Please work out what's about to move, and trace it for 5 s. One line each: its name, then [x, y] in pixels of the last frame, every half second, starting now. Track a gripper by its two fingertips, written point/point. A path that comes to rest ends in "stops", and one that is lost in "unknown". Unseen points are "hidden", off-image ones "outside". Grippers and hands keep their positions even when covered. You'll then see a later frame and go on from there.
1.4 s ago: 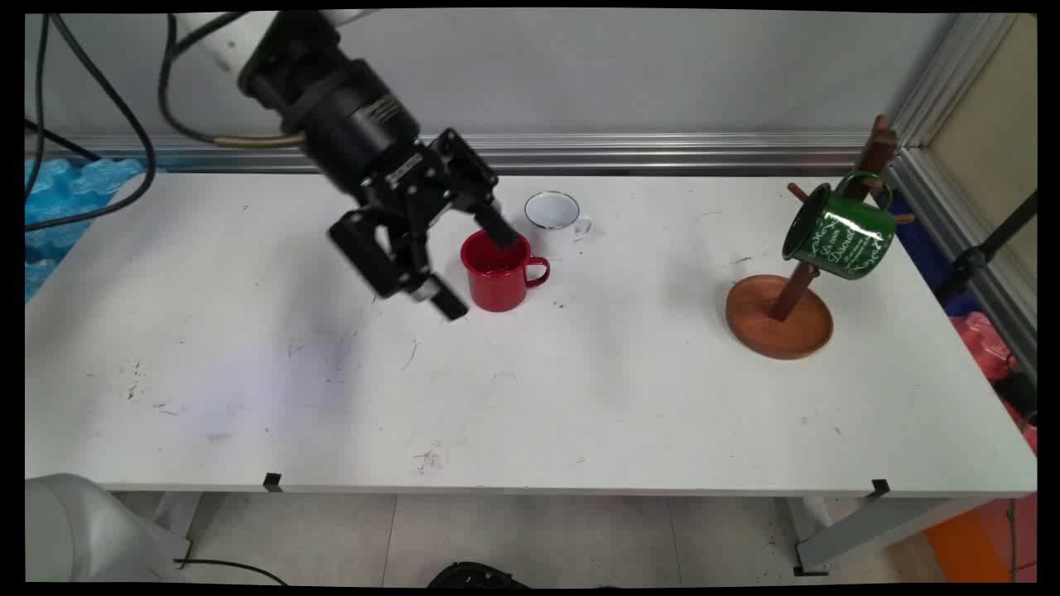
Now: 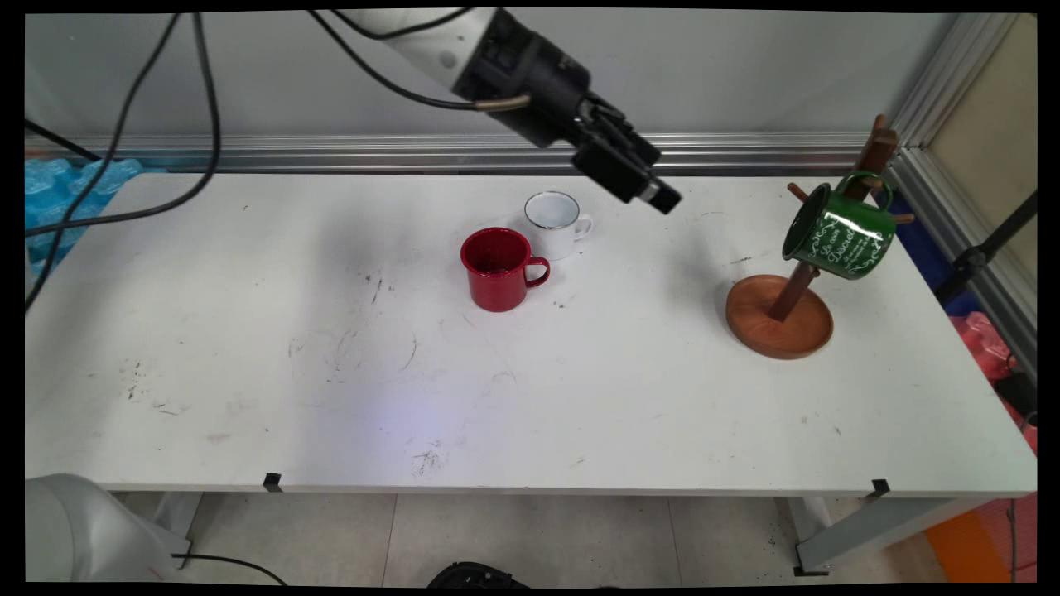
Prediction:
green mug: [841, 230] [841, 230] [841, 230] [841, 230] [841, 230] [842, 230] [853, 223] [869, 219] [874, 211] [864, 203] [836, 197]
robot gripper: [672, 205]/[661, 192] [723, 212]/[708, 196] [770, 219]/[752, 200] [802, 230]/[783, 207] [826, 242]/[803, 215] [844, 245]/[826, 227] [851, 240]/[843, 232] [865, 238]/[857, 229] [868, 231]/[860, 223] [854, 225]/[846, 217] [823, 223]/[817, 215]

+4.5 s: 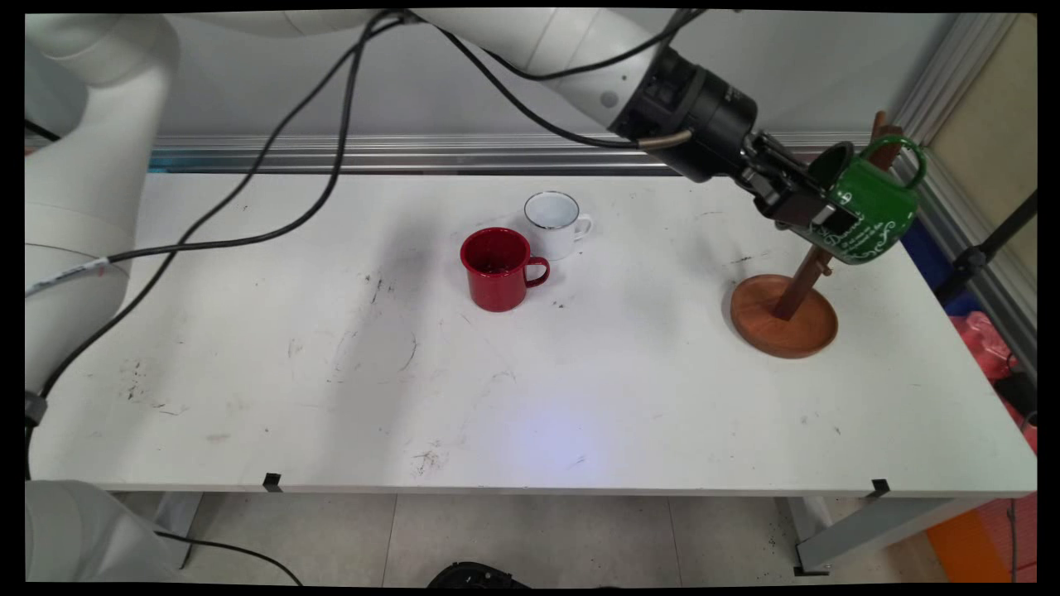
green mug: [863, 202] [832, 197] [759, 204] [691, 199] [624, 210] [575, 245] [537, 279] [516, 311] [506, 333] [500, 348] [499, 354]
robot gripper: [853, 225]/[845, 217] [819, 224]/[812, 216] [749, 230]/[744, 220] [683, 228]/[678, 218] [616, 240]/[614, 228] [564, 275]/[565, 264] [525, 309]/[526, 298] [503, 341]/[505, 330] [496, 364]/[497, 352] [493, 379]/[494, 368] [492, 386]/[494, 374]

